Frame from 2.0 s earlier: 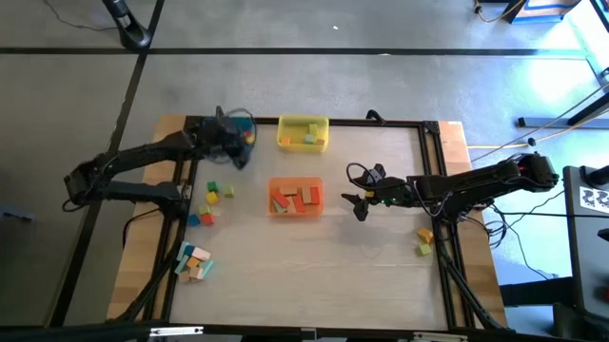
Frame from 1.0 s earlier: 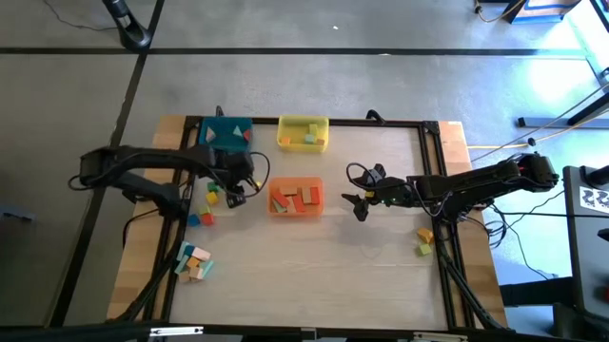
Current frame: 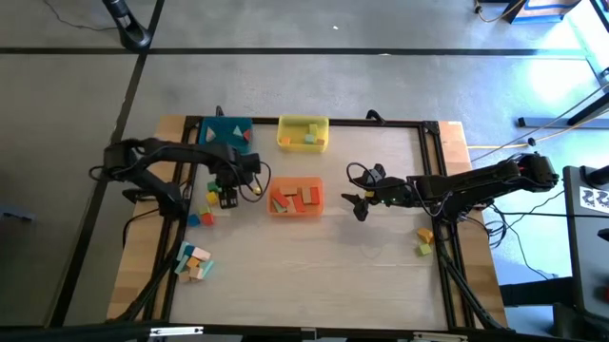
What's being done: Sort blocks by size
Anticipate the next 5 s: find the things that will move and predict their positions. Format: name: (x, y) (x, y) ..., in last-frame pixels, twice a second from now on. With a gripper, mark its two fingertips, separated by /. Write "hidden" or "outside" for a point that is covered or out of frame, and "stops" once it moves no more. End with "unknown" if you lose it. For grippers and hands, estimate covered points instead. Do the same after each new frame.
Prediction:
robot's left gripper: (226, 185)/(228, 195) (228, 189)/(228, 196) (246, 177)/(247, 183) (293, 127)/(295, 134) (296, 121)/(299, 127) (290, 116)/(298, 127) (261, 153)/(265, 165) (223, 178)/(230, 189) (203, 185)/(211, 194) (207, 183)/(216, 190) (210, 182)/(219, 189)

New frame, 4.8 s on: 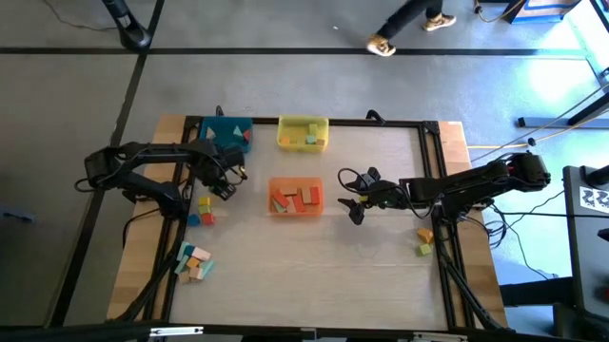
robot's left gripper: (209, 182)/(217, 190) (207, 184)/(217, 190) (212, 182)/(222, 188) (210, 185)/(220, 191) (214, 186)/(219, 190) (248, 161)/(253, 165) (275, 134)/(281, 139) (291, 129)/(296, 134) (292, 125)/(298, 130) (294, 122)/(302, 131) (292, 127)/(300, 138)

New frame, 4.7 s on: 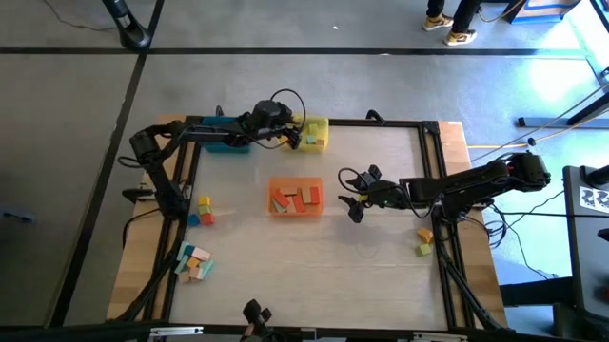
red cube: (207, 219) (207, 219) (207, 219) (207, 219) (207, 219) hidden hidden (230, 224) (233, 225) hidden hidden
robot's left gripper: (295, 120)/(304, 129) (285, 140)/(291, 153) (237, 178)/(246, 191) (217, 208)/(228, 218) (208, 218)/(219, 227) (230, 223)/(237, 234) (231, 211)/(233, 226) (233, 217)/(234, 231) (236, 222)/(236, 229) (258, 204)/(260, 211) (286, 144)/(290, 150)

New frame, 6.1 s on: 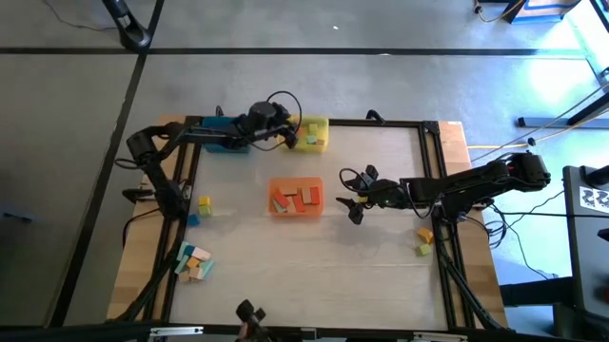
yellow cube: (204, 201) (204, 201) (204, 201) (204, 201) hidden hidden hidden hidden (235, 201) hidden hidden
robot's left gripper: (291, 117)/(300, 126) (269, 145)/(276, 156) (221, 181)/(232, 190) (208, 195)/(212, 199) (203, 201)/(203, 201) (216, 199)/(216, 199) (233, 201)/(233, 201) (233, 196)/(234, 200) (228, 194)/(231, 206) stops

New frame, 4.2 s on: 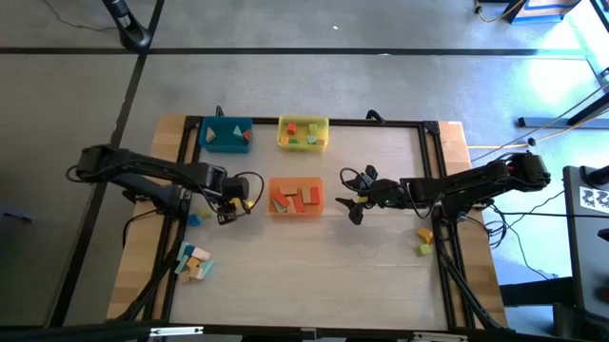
yellow cube: (235, 201) hidden hidden hidden hidden hidden hidden (281, 168) (292, 135) (292, 128) (291, 128)
robot's left gripper: (228, 194)/(231, 206) (228, 197)/(230, 208) (233, 196)/(236, 207) (234, 199)/(236, 209) (234, 199)/(236, 210) (234, 202)/(236, 208) (252, 191)/(253, 198) (282, 155)/(284, 162) (292, 133)/(296, 139) (290, 123)/(296, 130) (281, 129)/(288, 139)

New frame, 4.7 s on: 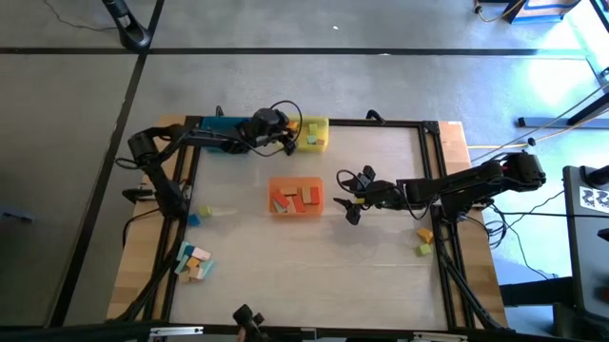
robot's left gripper: (289, 123)/(296, 132) (276, 145)/(281, 156) (250, 188)/(254, 200) (224, 210)/(230, 220) (207, 202)/(213, 212) (204, 204)/(208, 215) (201, 209)/(203, 217) (217, 206)/(218, 213) (243, 175)/(245, 182) (279, 130)/(283, 135) (290, 121)/(294, 125)

